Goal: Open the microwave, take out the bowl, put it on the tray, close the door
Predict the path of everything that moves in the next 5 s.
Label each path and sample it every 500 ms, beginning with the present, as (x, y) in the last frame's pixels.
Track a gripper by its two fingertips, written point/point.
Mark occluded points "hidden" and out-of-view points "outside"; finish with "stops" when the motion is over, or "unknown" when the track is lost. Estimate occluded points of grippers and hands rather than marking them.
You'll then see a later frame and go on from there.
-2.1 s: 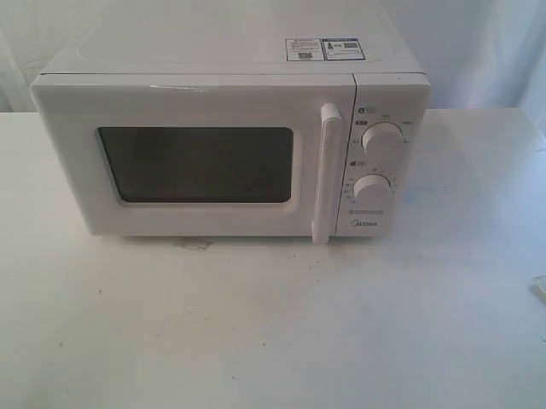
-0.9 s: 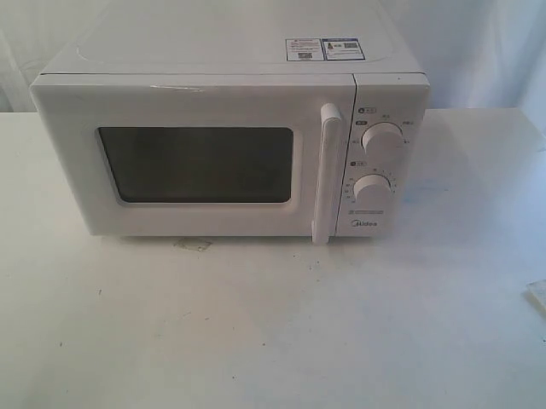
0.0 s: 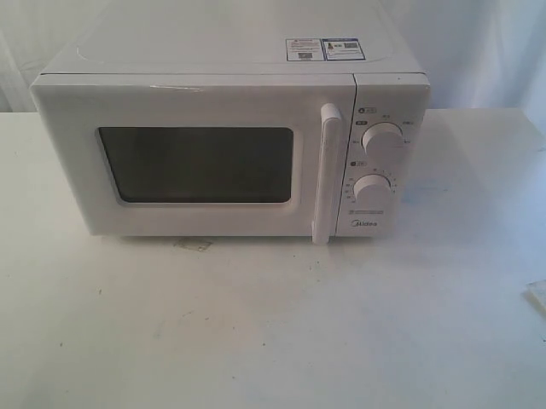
white microwave door: (196, 156) (196, 156) (196, 156) (196, 156) (196, 156) (196, 166) (196, 177) (196, 178) (197, 175) (197, 172) (197, 164)
robot's right gripper: outside outside (399, 130)/(399, 130) (344, 160)/(349, 153) (322, 160)/(346, 133) (308, 155)/(323, 142) (294, 189)/(298, 180) (285, 208)/(298, 184) (309, 196)/(320, 188) (392, 146)/(395, 147) (356, 127)/(356, 127)

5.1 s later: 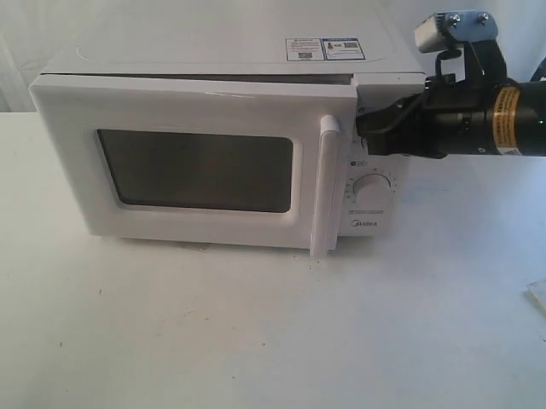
white microwave door: (197, 162) (197, 168) (193, 180) (187, 192) (182, 205) (133, 224) (73, 245) (49, 254) stops
robot's right gripper: (358, 125)/(358, 125) (345, 130)/(345, 130) (356, 142)/(356, 142) (343, 143)/(343, 143) (309, 157)/(309, 157) (252, 203)/(252, 203) (190, 227)/(190, 227) (232, 196)/(232, 196) (219, 177)/(219, 177) (219, 180)/(220, 169) (217, 185)/(220, 148)

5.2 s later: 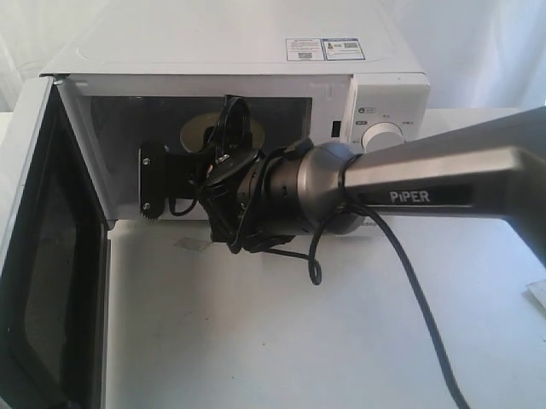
cream bowl: (222, 142) (222, 142) (222, 142) (222, 142) (221, 143) (211, 156) (235, 185) hidden hidden hidden hidden
robot's right gripper: (217, 181)/(220, 144) (213, 192)/(217, 157) (210, 187)/(211, 153) (220, 180)/(224, 147) (218, 170)/(219, 167) (176, 191)/(178, 188) (225, 235)/(227, 231) (339, 287)/(342, 283) (369, 317)/(372, 313) (374, 319)/(382, 311) (372, 308)/(387, 292)

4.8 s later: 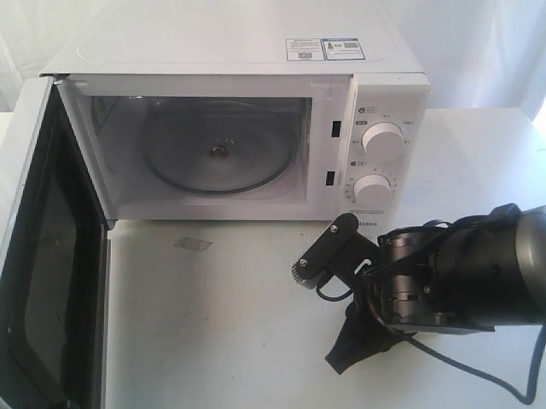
white microwave door: (49, 254) (49, 254) (49, 254) (49, 254) (49, 254) (75, 245) (179, 200) (196, 156) stops
robot's left gripper: outside outside outside outside outside outside (123, 193)/(124, 192) (97, 228)/(99, 228) (14, 248)/(16, 250) outside outside
robot's right gripper: (370, 325)/(389, 304) (369, 261)/(380, 253) (380, 200)/(380, 200) (376, 203)/(376, 203) (381, 205)/(382, 205) (435, 176)/(435, 175) (423, 169)/(423, 169) (294, 119)/(294, 118) (259, 92)/(259, 92) (284, 94)/(284, 94) (387, 187)/(387, 187)

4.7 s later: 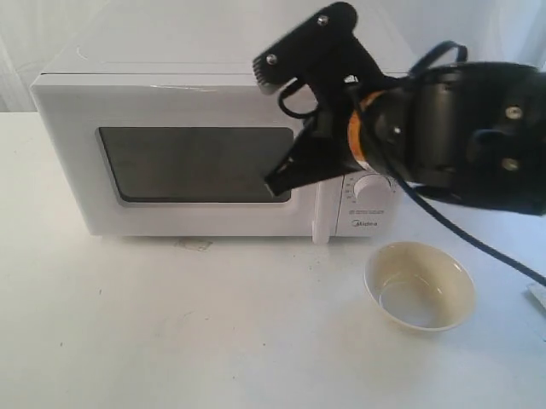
robot's right gripper: (312, 130)/(312, 130) (410, 208)/(410, 208) (427, 209)/(427, 209) (513, 160)/(513, 160) (534, 236)/(534, 236) outside outside outside outside stops

